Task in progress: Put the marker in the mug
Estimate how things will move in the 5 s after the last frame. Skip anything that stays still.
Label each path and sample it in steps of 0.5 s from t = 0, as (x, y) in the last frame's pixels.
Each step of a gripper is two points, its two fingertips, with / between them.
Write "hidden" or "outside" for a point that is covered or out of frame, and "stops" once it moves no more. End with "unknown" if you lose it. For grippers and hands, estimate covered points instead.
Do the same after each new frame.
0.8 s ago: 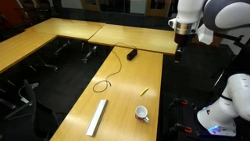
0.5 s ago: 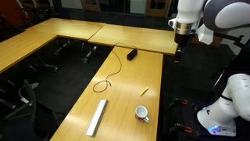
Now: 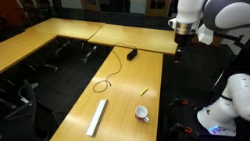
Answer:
yellow marker: (144, 92) (144, 92) (144, 92) (144, 92) (144, 92) (144, 92) (144, 92) (144, 92) (143, 93) (142, 94) (143, 97)
gripper: (179, 54)/(176, 64) (162, 59)/(163, 67) (149, 68)/(154, 76) (148, 68)/(154, 76) (144, 75)/(151, 82) (143, 84)/(149, 90) (142, 88)/(148, 94) (141, 90)/(145, 94) (142, 93)/(143, 94) (140, 97)/(142, 98) (143, 100)/(145, 100)

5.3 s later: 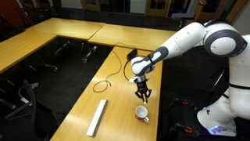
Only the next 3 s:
yellow marker: (144, 99) (142, 102) (140, 105) (140, 107) (139, 110) (139, 113) (139, 116)
gripper: (144, 102)/(147, 102) (142, 107)/(145, 107) (140, 110)/(142, 109) (139, 110)/(141, 109) (139, 114)/(142, 113) (136, 114)/(141, 111) (133, 111)/(143, 107)

